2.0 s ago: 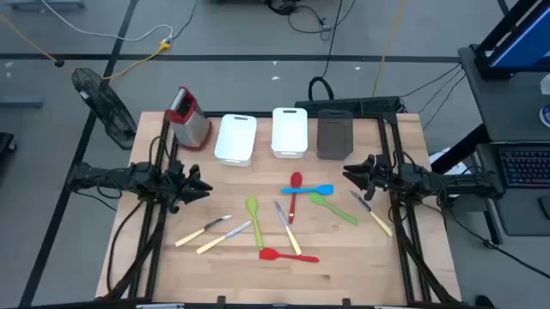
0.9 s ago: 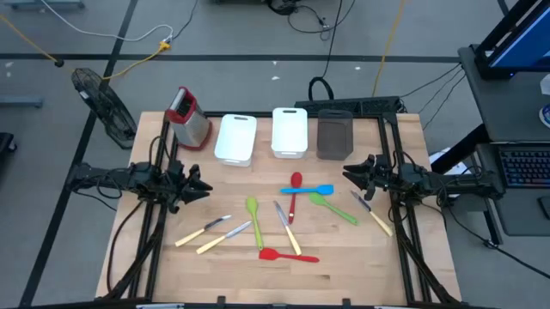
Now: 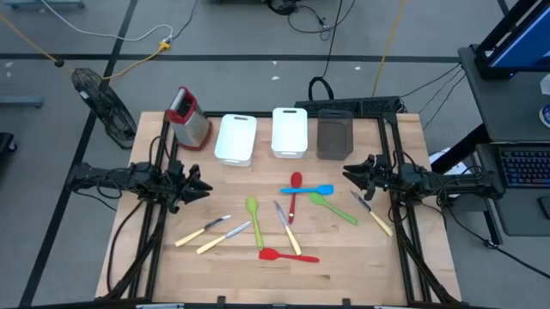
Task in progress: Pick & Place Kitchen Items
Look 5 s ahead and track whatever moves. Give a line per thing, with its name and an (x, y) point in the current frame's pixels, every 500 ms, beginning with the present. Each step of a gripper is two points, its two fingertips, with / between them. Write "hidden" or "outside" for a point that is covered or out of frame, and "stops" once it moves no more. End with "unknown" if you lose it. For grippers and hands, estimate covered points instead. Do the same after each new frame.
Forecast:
robot's left gripper: (213, 190)/(210, 195) (213, 190)/(210, 195) (213, 185)/(211, 192) (213, 185)/(211, 192) (213, 170)/(213, 176) (212, 164)/(212, 169) stops
robot's right gripper: (343, 172)/(343, 168) (343, 172)/(343, 168) (344, 169)/(345, 164) (345, 164)/(347, 159) (344, 166)/(345, 161) (330, 177)/(331, 171) (315, 188)/(315, 179) (305, 197)/(303, 183) stops

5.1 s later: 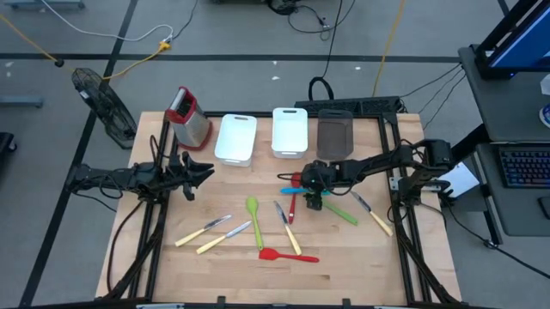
blue spatula: (308, 190) (308, 190) (308, 190) (310, 189) (306, 184) (302, 178) (302, 177) (302, 177) (300, 179) (298, 182) (295, 186)
robot's left gripper: (214, 166)/(215, 171) (214, 166)/(215, 171) (214, 166)/(215, 171) (214, 166)/(215, 171) (214, 167)/(214, 171) (211, 162)/(211, 166) (221, 163)/(220, 167) (249, 167)/(250, 173) (274, 170)/(275, 177) (289, 179)/(290, 187) (289, 184)/(289, 191)
robot's right gripper: (303, 196)/(305, 183) (305, 192)/(306, 185) (306, 189)/(306, 188) (306, 190)/(306, 189) (304, 185)/(304, 184) (298, 179)/(298, 178) (296, 178)/(296, 177) (296, 176)/(296, 175) (301, 181)/(301, 180) (303, 188)/(303, 186) (305, 193)/(304, 192)

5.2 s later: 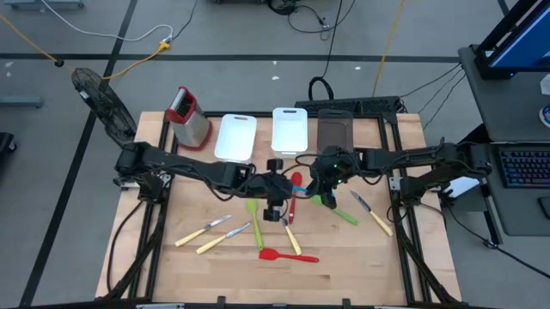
robot's left gripper: (294, 187)/(293, 194) (299, 187)/(299, 195) (299, 184)/(299, 192) (299, 185)/(299, 192) (298, 186)/(297, 193) (304, 188)/(303, 196) (303, 195)/(303, 195) (302, 193)/(302, 194) (281, 192)/(281, 193) (249, 171)/(249, 171) (234, 144)/(234, 145)
robot's right gripper: (305, 194)/(305, 193) (307, 193)/(307, 192) (306, 197)/(306, 196) (306, 197)/(306, 196) (304, 198)/(304, 197) (305, 198)/(304, 197) (305, 198)/(305, 197) (304, 198)/(304, 196) (303, 196)/(303, 189) (316, 184)/(317, 179) (324, 174)/(324, 174)

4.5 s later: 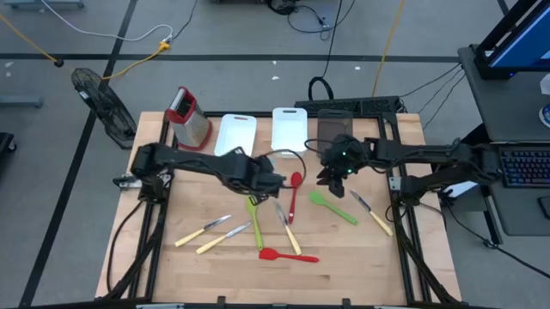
robot's left gripper: (249, 171)/(249, 171) (234, 144)/(234, 145) (230, 140)/(231, 140) (226, 149)/(226, 149) (227, 144)/(228, 144) (227, 141)/(232, 144) (227, 137)/(238, 143) (252, 145)/(260, 153) (260, 166)/(267, 174) (255, 172)/(259, 178) (230, 177)/(232, 181)
robot's right gripper: (316, 184)/(317, 179) (324, 174)/(324, 174) (339, 166)/(339, 166) (343, 165)/(343, 165) (343, 165)/(343, 165) (343, 165)/(343, 165) (343, 166)/(343, 166) (342, 183)/(342, 183) (335, 184)/(335, 184) (330, 187)/(330, 185) (325, 199)/(325, 191)

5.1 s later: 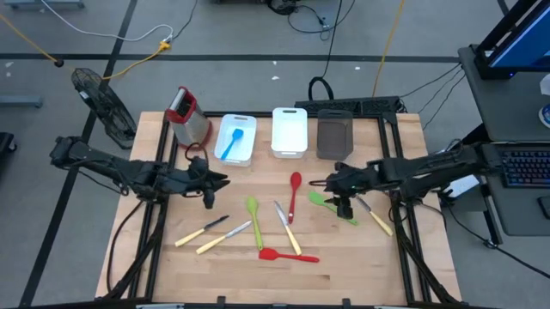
green spatula: (333, 208) (333, 208) (333, 208) (333, 208) (333, 208) (333, 208) (333, 208) (333, 206) (328, 201) (316, 193) (305, 184)
robot's right gripper: (324, 202)/(324, 192) (340, 215)/(342, 204) (340, 214)/(342, 203) (333, 214)/(334, 203) (325, 209)/(327, 199) (327, 211)/(330, 203) (329, 205)/(330, 204) (326, 200)/(327, 199) (322, 202)/(322, 201) (315, 200)/(316, 199) (297, 179)/(297, 179)

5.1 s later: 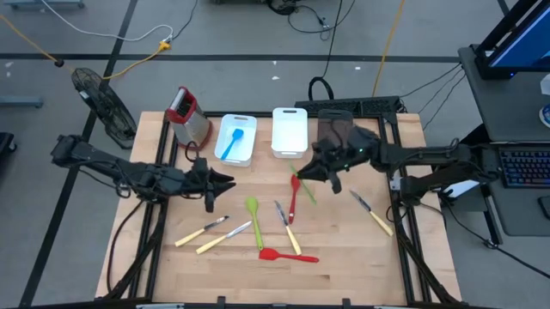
green spatula: (302, 183) (302, 167) (298, 170) (298, 170) (298, 172) stops
robot's left gripper: (236, 179)/(237, 184) (251, 179)/(251, 184) (258, 176)/(259, 183) (281, 174)/(284, 192) (295, 172)/(298, 190) (297, 172)/(298, 190) (305, 173)/(303, 191) (308, 175)/(307, 193) (304, 174)/(304, 182) (304, 179)/(304, 180) (304, 181)/(304, 181)
robot's right gripper: (297, 175)/(297, 175) (302, 165)/(302, 164) (299, 166)/(299, 166) stops

